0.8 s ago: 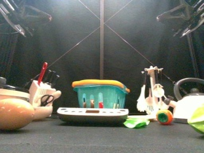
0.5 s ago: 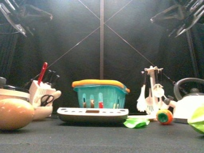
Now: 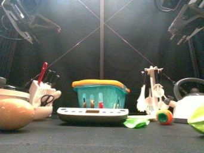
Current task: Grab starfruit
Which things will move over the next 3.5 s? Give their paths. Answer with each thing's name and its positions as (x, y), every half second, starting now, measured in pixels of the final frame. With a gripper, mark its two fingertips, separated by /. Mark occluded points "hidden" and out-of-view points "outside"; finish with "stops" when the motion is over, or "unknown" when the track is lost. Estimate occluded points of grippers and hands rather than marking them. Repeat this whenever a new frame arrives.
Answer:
left gripper: (60, 29)/(59, 32) (63, 39)/(62, 41) (62, 41)/(61, 43) (61, 42)/(59, 44) (60, 43)/(58, 46) (59, 45)/(57, 47) (58, 47)/(56, 49) (56, 49)/(54, 52)
right gripper: (169, 30)/(170, 31) (175, 37)/(177, 38) (180, 50)/(182, 51) (184, 64)/(187, 64) (196, 72)/(203, 71) (196, 87)/(203, 86) (195, 99)/(203, 98) (195, 108)/(203, 107)

